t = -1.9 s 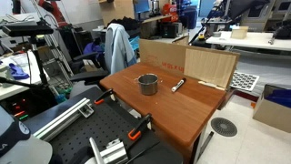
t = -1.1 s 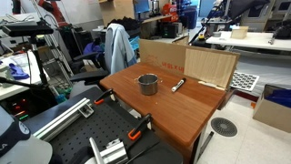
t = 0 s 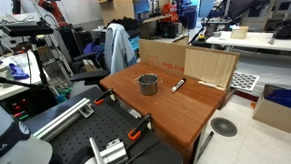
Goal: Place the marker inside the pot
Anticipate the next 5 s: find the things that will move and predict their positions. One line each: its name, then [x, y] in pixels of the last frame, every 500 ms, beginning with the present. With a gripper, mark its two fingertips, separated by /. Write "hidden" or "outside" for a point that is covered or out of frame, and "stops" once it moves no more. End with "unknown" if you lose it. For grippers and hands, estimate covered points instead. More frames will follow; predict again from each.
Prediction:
gripper: outside/[113, 0] outside/[113, 0] outside/[113, 0] outside/[113, 0] outside/[113, 0] outside/[113, 0] outside/[113, 0] outside/[113, 0] outside/[113, 0] outside/[114, 2] [148, 14]/[130, 16]

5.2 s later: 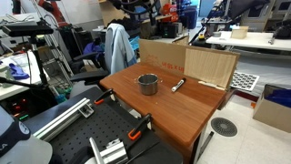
black and white marker: [179, 85] [179, 85] [179, 85] [179, 85] [179, 85] [179, 85] [179, 85] [179, 84] [181, 81] [181, 74] [173, 66]
gripper: [153, 24]/[136, 25] [166, 42]/[149, 40] [179, 57]/[162, 53] [186, 71]/[170, 66] [192, 81]/[177, 75] [191, 83]/[177, 78] [189, 83]/[178, 80] [186, 82]/[182, 81] [189, 78]/[185, 77] [188, 71]/[185, 71] [180, 61]/[177, 60]

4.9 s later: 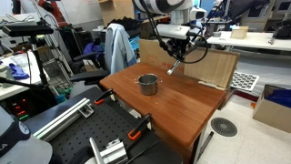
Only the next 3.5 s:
black and white marker: [175, 66] [163, 67] [157, 69] [154, 75] [153, 78] stops
gripper: [182, 61]/[179, 60] [168, 61]/[165, 61] [162, 61]/[159, 60] [158, 70]/[155, 69] [159, 72]/[155, 71] [165, 74]/[152, 71] [168, 69]/[151, 65] [168, 61]/[151, 59]

